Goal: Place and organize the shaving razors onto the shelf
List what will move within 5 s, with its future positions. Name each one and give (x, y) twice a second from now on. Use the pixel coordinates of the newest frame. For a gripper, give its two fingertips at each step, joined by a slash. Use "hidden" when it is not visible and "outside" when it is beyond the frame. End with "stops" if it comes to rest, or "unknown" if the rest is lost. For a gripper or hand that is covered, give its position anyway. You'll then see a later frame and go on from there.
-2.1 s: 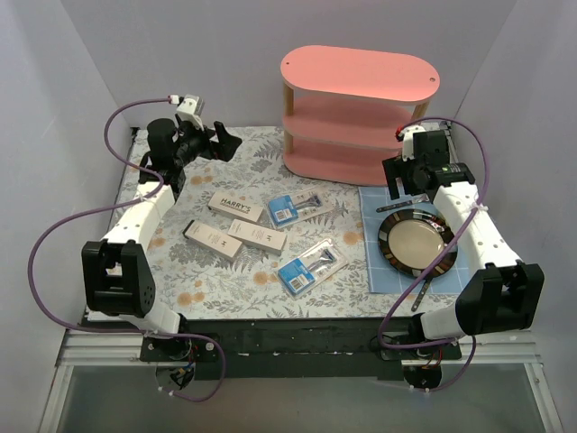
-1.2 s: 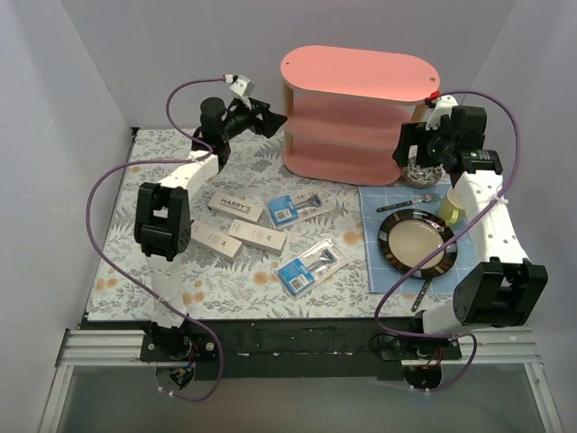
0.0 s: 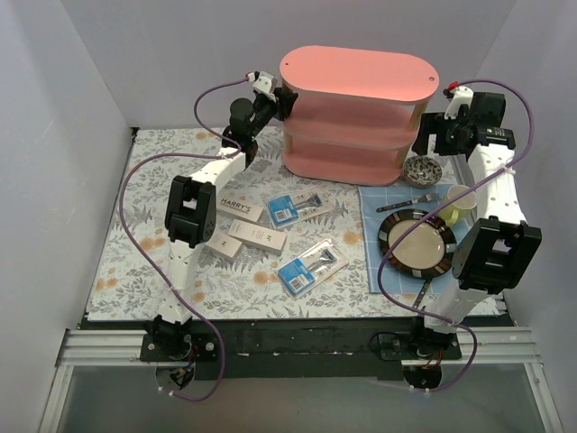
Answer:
pink three-tier shelf: (357, 115) (324, 115) (293, 115) stops
white razor box with H logo: (257, 236) (257, 236) (257, 236) (257, 236) (257, 236) (257, 236) (257, 236) (256, 237) (257, 238) (273, 224) (273, 220)
robot's left gripper: (288, 89)/(295, 93) (257, 101)/(264, 105) (219, 98)/(237, 106) (198, 131)/(227, 136) (226, 195)/(247, 199) (209, 195)/(236, 197) (186, 196)/(218, 195) (178, 189)/(211, 187) (195, 192)/(224, 208) (222, 203)/(231, 237) (256, 202)/(252, 236)
robot's right gripper: (414, 147)/(442, 146) (406, 139)/(429, 137) (385, 145)/(405, 142) (377, 161)/(398, 152) (322, 252)/(319, 230) (290, 241)/(293, 221) (271, 248)/(275, 228) (271, 249)/(275, 232) (273, 248)/(277, 237) (288, 235)/(291, 229) (291, 233)/(293, 225)

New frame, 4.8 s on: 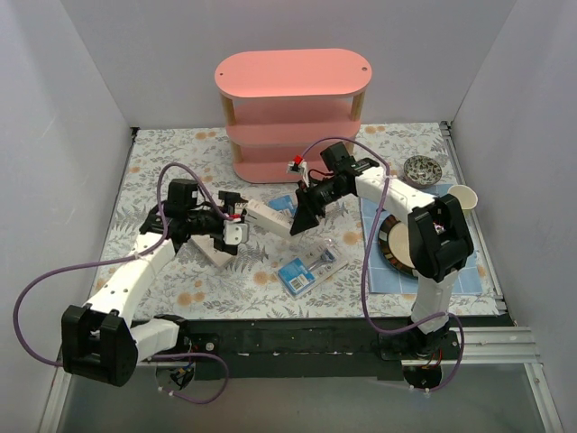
white razor box with H logo: (272, 219) (276, 223) (279, 226) (280, 226) (282, 226) (288, 217) (293, 201) (331, 151) (343, 130) (343, 121) (341, 119)
robot's left gripper: (247, 202)/(246, 237) (265, 215)/(259, 238) (270, 219)/(267, 231) (266, 225)/(265, 236) (267, 218)/(266, 229) (271, 213)/(270, 223) (266, 186)/(271, 216) (246, 146)/(266, 179) (241, 146)/(263, 177) (240, 152)/(263, 182) (241, 154)/(263, 184)
robot's right gripper: (290, 232)/(292, 224) (294, 236)/(295, 227) (297, 240)/(300, 230) (306, 224)/(310, 213) (302, 226)/(306, 214) (300, 231)/(302, 219) (307, 221)/(312, 209) (338, 171)/(355, 162) (345, 151)/(364, 149) (340, 141)/(358, 140) (337, 137)/(355, 137)

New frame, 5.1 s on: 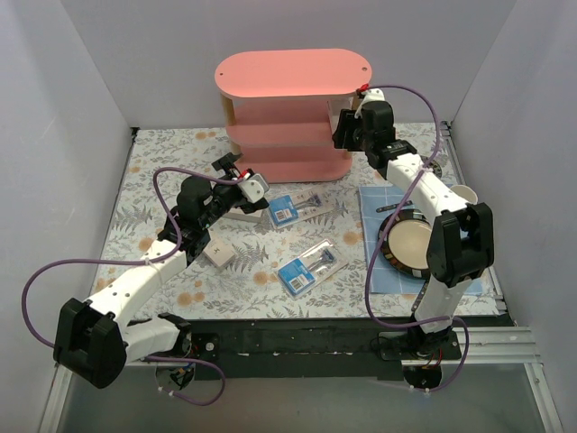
robot's left gripper: (242, 154)/(264, 184) (244, 153)/(266, 184) (245, 153)/(267, 183) (246, 155)/(267, 183) (245, 159)/(266, 189) (245, 161)/(266, 190) (245, 161)/(266, 191) (246, 167)/(267, 197) (248, 204)/(266, 232) (238, 215)/(254, 245) (230, 212)/(247, 243)
robot's right gripper: (335, 136)/(353, 136) (327, 132)/(349, 132) (347, 129)/(355, 128) (348, 147)/(348, 147) (341, 150)/(341, 150) (332, 145)/(332, 145) (331, 143)/(331, 143) (332, 147)/(332, 147) (328, 207)/(338, 196) (317, 259)/(315, 243) (315, 266)/(310, 253)

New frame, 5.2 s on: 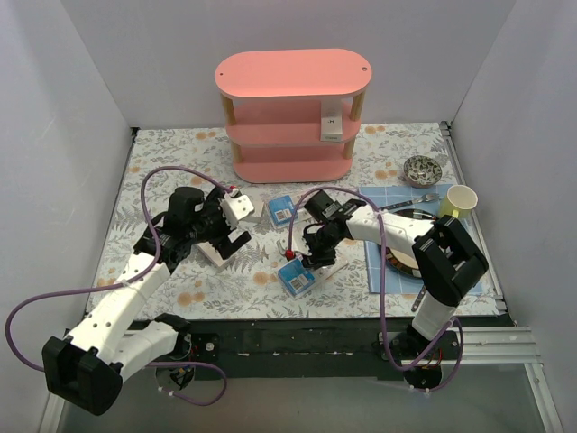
white razor box with H logo: (209, 244) (209, 244) (209, 244) (209, 244) (209, 244) (209, 244) (208, 248) (223, 253) (239, 248) (241, 245) (243, 242)
blue razor blister pack: (312, 268) (304, 255) (296, 241) (299, 246) (296, 252) (296, 252) (296, 252) (299, 252) (306, 252) stops
robot's left gripper: (227, 211)/(245, 240) (224, 210)/(247, 234) (208, 201)/(237, 210) (175, 200)/(209, 199) (138, 190)/(174, 182) (127, 198)/(165, 187) (133, 202)/(170, 193) (158, 211)/(182, 207) (189, 240)/(191, 240) (210, 246)/(211, 246) (214, 244)/(215, 243)
robot's right gripper: (313, 269)/(308, 257) (312, 267)/(311, 265) (292, 238)/(292, 238) (284, 233)/(292, 221) (222, 249)/(235, 225) (208, 265)/(223, 239) (213, 260)/(224, 240) (242, 263)/(243, 245) (257, 259)/(257, 241) (256, 255)/(256, 238) (256, 251)/(256, 234)

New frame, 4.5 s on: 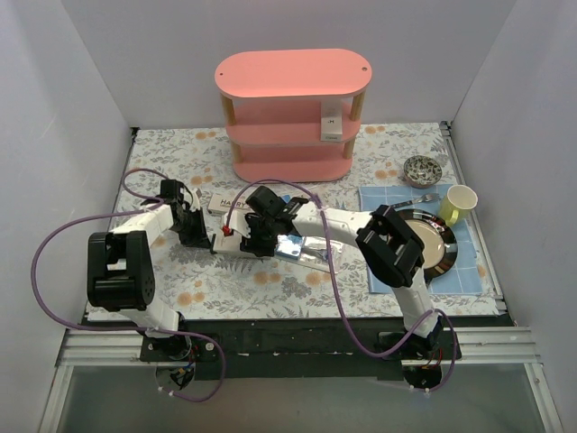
white razor box with H logo: (241, 245) (243, 242) (248, 243) (251, 255) (256, 262) (258, 263) (260, 260) (265, 256) (266, 256) (256, 256) (245, 256)
blue razor blister pack: (307, 251) (308, 250) (312, 250) (318, 251) (325, 251) stops
robot's left gripper: (210, 246)/(211, 246) (214, 244)/(215, 243) (212, 245)/(217, 244) (193, 229)/(219, 232) (211, 234)/(233, 233) (234, 252)/(235, 251) (246, 258)/(247, 257) (253, 254)/(255, 253) (241, 244)/(242, 243) (192, 197)/(193, 197) (188, 203)/(191, 201)
robot's right gripper: (256, 255)/(256, 238) (256, 251)/(256, 234) (256, 252)/(257, 233) (261, 257)/(256, 241) (277, 249)/(263, 226) (281, 247)/(281, 245) (279, 259)/(279, 259) (276, 249)/(276, 249) (285, 259)/(285, 259) (253, 278)/(253, 278) (246, 262)/(246, 246)

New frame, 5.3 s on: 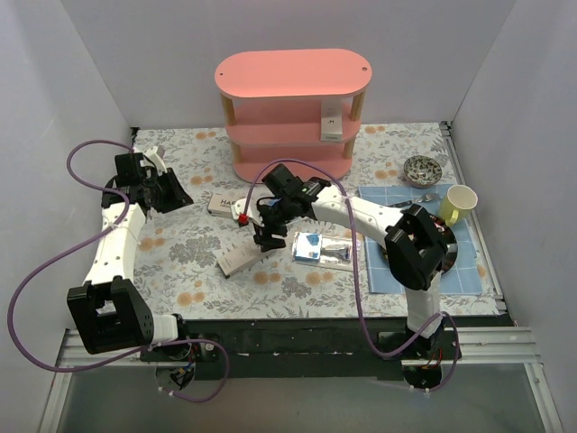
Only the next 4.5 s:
white razor box with H logo: (245, 256) (245, 256) (245, 256) (245, 256) (252, 225) (260, 185) (280, 143) (291, 123) hidden hidden
robot's left gripper: (188, 203)/(192, 201) (187, 208)/(191, 206) (187, 211)/(191, 209) (186, 212)/(190, 210) (190, 212)/(194, 210) (209, 189)/(213, 188) (217, 186)/(221, 186) (218, 189)/(222, 189) (219, 193)/(223, 192) (220, 197)/(224, 196)
robot's right gripper: (261, 252)/(255, 231) (266, 258)/(257, 240) (263, 254)/(254, 235) (266, 251)/(258, 235) (272, 257)/(272, 242) (275, 198)/(290, 185) (296, 141)/(317, 140) (290, 139)/(309, 140) stops

